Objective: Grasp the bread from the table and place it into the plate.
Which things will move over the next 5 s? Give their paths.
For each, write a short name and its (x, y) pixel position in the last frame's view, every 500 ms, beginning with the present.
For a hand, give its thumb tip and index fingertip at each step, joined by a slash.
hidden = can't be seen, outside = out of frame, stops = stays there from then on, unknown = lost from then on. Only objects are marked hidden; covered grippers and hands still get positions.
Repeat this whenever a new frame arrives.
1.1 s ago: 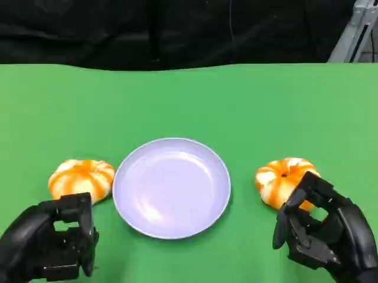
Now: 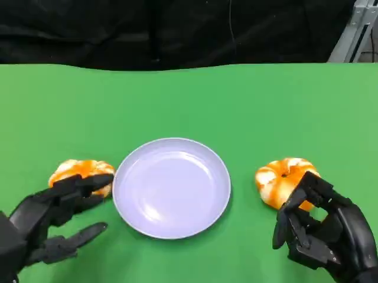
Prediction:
orange-striped bread roll: (81, 184) (81, 184) (81, 184) (82, 184) (83, 183) (85, 183) (84, 176) (76, 159) (118, 143) (167, 174) (177, 180)
left robot hand: (106, 225)/(113, 177) (108, 232)/(104, 165) (105, 226)/(107, 159) (97, 213)/(104, 158) (90, 205)/(89, 159) (93, 204)/(97, 165) (92, 195)/(94, 160) (86, 175)/(82, 144) (122, 165)/(122, 128) (167, 194)/(174, 159) (161, 208)/(187, 169)

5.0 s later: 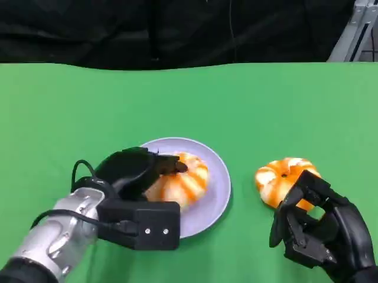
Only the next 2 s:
orange-striped bread roll: (177, 180) (186, 190) stops
left robot hand: (161, 208)/(187, 169) (168, 211)/(185, 150) (159, 179)/(178, 160) (117, 226)/(126, 197) (75, 272)/(74, 233)

